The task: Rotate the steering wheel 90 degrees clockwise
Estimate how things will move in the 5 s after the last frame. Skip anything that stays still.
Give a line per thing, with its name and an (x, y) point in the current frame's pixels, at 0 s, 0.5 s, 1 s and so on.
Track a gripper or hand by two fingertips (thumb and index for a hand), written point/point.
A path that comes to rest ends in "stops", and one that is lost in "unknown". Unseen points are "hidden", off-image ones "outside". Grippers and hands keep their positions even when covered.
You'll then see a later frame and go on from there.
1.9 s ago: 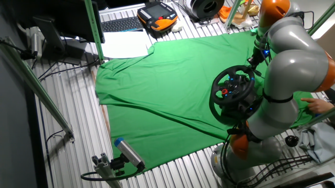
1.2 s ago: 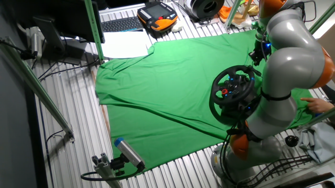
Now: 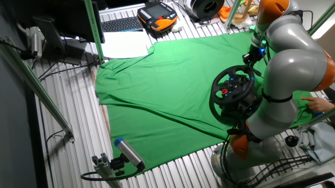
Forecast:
gripper: (246, 67)/(250, 66) (246, 67)/(249, 67) (246, 67)/(248, 67) (248, 67)/(249, 67) (249, 68)/(249, 68) (248, 69)/(251, 68) (246, 70)/(253, 68) (247, 71)/(251, 70) (247, 72)/(251, 71) (249, 73)/(253, 72) (251, 75)/(251, 75)

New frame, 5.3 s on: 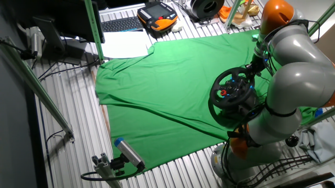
gripper: (251, 76)/(251, 76) (250, 79)/(250, 79) (249, 81)/(249, 81) (249, 75)/(249, 75) (249, 71)/(249, 71) stops

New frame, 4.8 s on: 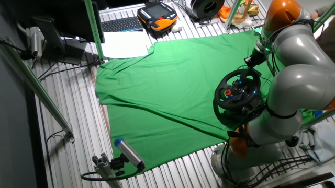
black gaming steering wheel: (239, 94) (239, 94) (239, 94) (239, 94) (239, 94) (240, 92) (239, 76) (234, 68) (233, 67) (233, 66) (230, 67)
human hand on the right: outside outside (272, 75)/(266, 87) (266, 75)/(260, 88) (259, 75)/(251, 88) (258, 74)/(251, 86) (260, 64)/(255, 75) (259, 62)/(253, 71) (257, 67)/(250, 76) (254, 72)/(247, 82) (250, 73)/(243, 84)
middle human hand: outside outside outside outside outside outside outside outside outside (240, 53)/(233, 48) (248, 55)/(242, 51)

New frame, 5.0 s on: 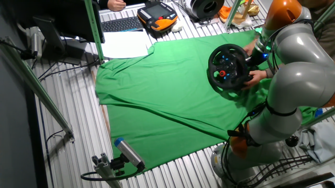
human hand on the right: (250, 73)/(243, 84) (248, 73)/(242, 84) (253, 73)/(246, 82) (261, 73)/(255, 81) (270, 74)/(265, 80) outside outside outside outside outside outside
middle human hand: (248, 55)/(242, 51) outside outside outside outside outside outside (266, 6)/(263, 4) (264, 5)/(260, 3) stops

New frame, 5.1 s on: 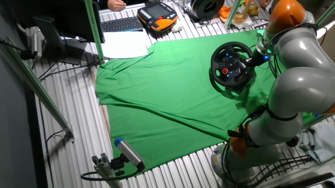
gripper: (248, 69)/(248, 69) (248, 68)/(248, 68) (244, 61)/(245, 61) (241, 57)/(241, 57) (241, 58)/(241, 58) (241, 58)/(241, 58) (241, 57)/(242, 57) (244, 51)/(246, 51) (244, 47)/(249, 47) (244, 45)/(249, 45) (241, 44)/(248, 43)

